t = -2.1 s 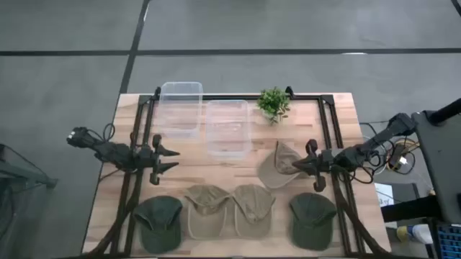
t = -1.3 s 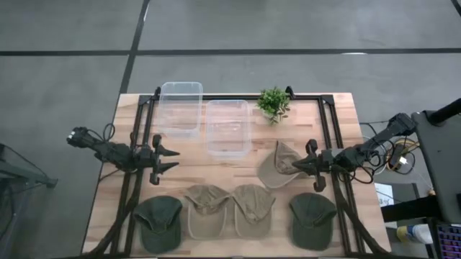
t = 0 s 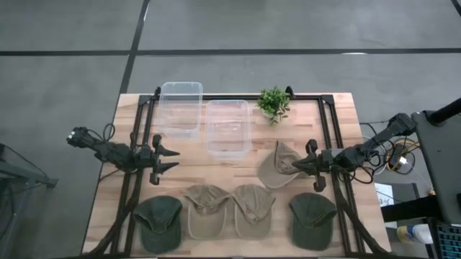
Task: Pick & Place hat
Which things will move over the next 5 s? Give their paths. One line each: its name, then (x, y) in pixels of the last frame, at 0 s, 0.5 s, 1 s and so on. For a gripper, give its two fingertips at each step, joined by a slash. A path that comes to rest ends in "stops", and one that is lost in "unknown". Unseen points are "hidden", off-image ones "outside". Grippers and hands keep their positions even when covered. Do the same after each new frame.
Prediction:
tan baseball cap: (281, 165) (281, 165) (281, 165) (281, 165) (281, 165) (281, 165) (282, 165) (287, 160) (273, 158) (265, 156) (259, 155)
robot's right gripper: (292, 165)/(292, 165) (292, 165)/(292, 165) (293, 162)/(293, 161) (285, 170)/(284, 167) (272, 188)/(271, 180) (284, 186)/(283, 180) (285, 185)/(283, 181) (288, 174)/(288, 174) (278, 173)/(278, 172) (275, 173)/(275, 173) (267, 170)/(267, 170)

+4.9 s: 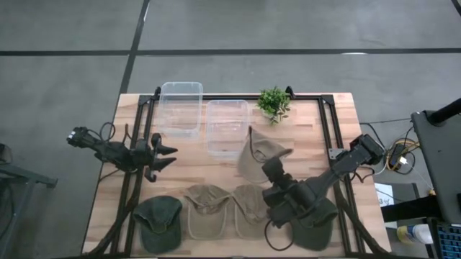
tan baseball cap: (260, 155) (254, 155) (249, 155) (246, 151) (243, 137) (239, 123) (237, 118) (236, 119) (236, 119) (226, 107) (216, 94)
robot's left gripper: (178, 152)/(177, 160) (173, 148)/(171, 154) (173, 145)/(171, 151) (171, 141)/(170, 149) (187, 141)/(186, 146) (195, 138)/(198, 143) (202, 131)/(205, 135) (209, 132)/(213, 136) (213, 133)/(214, 134) (209, 125)/(210, 125) (195, 108)/(195, 109)
robot's right gripper: (269, 170)/(269, 170) (262, 170)/(262, 170) (259, 170)/(259, 170) (256, 165)/(256, 165) (251, 147)/(250, 147) (250, 135)/(250, 135) (245, 138)/(245, 138) (243, 138)/(243, 138) (242, 140)/(242, 140) (245, 135)/(244, 134) (253, 123)/(256, 118)

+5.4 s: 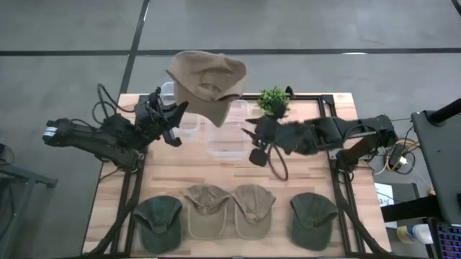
tan baseball cap: (208, 84) (204, 76) (203, 74) (206, 74) (210, 76) (216, 79) (219, 89) (222, 102) (224, 116) (226, 124) (226, 129)
robot's left gripper: (187, 101)/(187, 101) (183, 95)/(183, 95) (184, 91)/(184, 92) (187, 94)/(187, 94) (188, 95)/(189, 96) (178, 93)/(182, 99) (175, 94)/(180, 101) (172, 93)/(176, 100) (169, 92)/(173, 99) (170, 93)/(174, 99) (175, 96)/(179, 103)
robot's right gripper: (242, 129)/(245, 122) (228, 117)/(232, 109) (224, 113)/(227, 106) (225, 103)/(228, 97) (229, 100)/(229, 99) (238, 95)/(238, 94) (248, 98)/(248, 98) (241, 114)/(242, 114) (243, 125)/(243, 125) (241, 129)/(246, 127) (243, 132)/(248, 127)

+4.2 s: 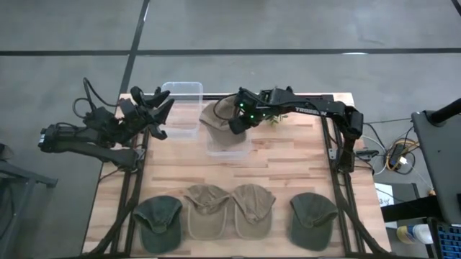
tan baseball cap: (225, 121) (226, 126) (226, 131) stops
robot's left gripper: (170, 92)/(173, 99) (171, 93)/(175, 100) (177, 97)/(181, 104) (183, 103)/(186, 110) (184, 106)/(187, 112) (185, 107)/(188, 113) (185, 107)/(188, 113) stops
robot's right gripper: (242, 126)/(243, 126) (241, 130)/(248, 126) (243, 138)/(247, 132) (244, 166)/(245, 158) (260, 203)/(261, 195) (272, 215)/(277, 209) (272, 221)/(278, 216) (269, 222)/(274, 217) (266, 220)/(269, 217) (267, 217)/(267, 217) (272, 205)/(272, 205)

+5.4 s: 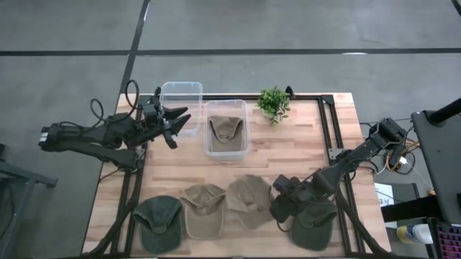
tan baseball cap: (251, 201) (252, 205) (253, 192) (254, 175) (246, 127) (235, 115) (230, 116) (227, 130) stops
robot's left gripper: (187, 108)/(190, 114) (187, 109)/(190, 114) (188, 110)/(191, 116) (189, 110)/(192, 116) (189, 110)/(192, 116) (189, 110)/(192, 116) (189, 110)/(192, 116) (189, 110)/(192, 116) (190, 111)/(193, 117) (193, 117)/(195, 122) (194, 118)/(196, 124)
robot's right gripper: (272, 204)/(273, 203) (274, 207)/(275, 207) (276, 201)/(276, 200) (273, 180)/(273, 179) (259, 137)/(259, 137) (250, 124)/(250, 124) (244, 128)/(244, 128) (243, 128)/(246, 126) (249, 135)/(251, 130) (252, 158)/(252, 152) (255, 169)/(254, 162)

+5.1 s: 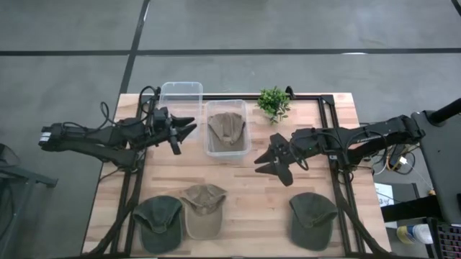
robot's right gripper: (255, 171)/(255, 163) (257, 175)/(256, 168) (258, 180)/(257, 172) (259, 181)/(258, 173) (260, 181)/(258, 173) (260, 182)/(259, 174) (260, 182)/(259, 174) (260, 182)/(259, 174) (260, 183)/(259, 175) (261, 184)/(259, 176) (267, 198)/(266, 192)

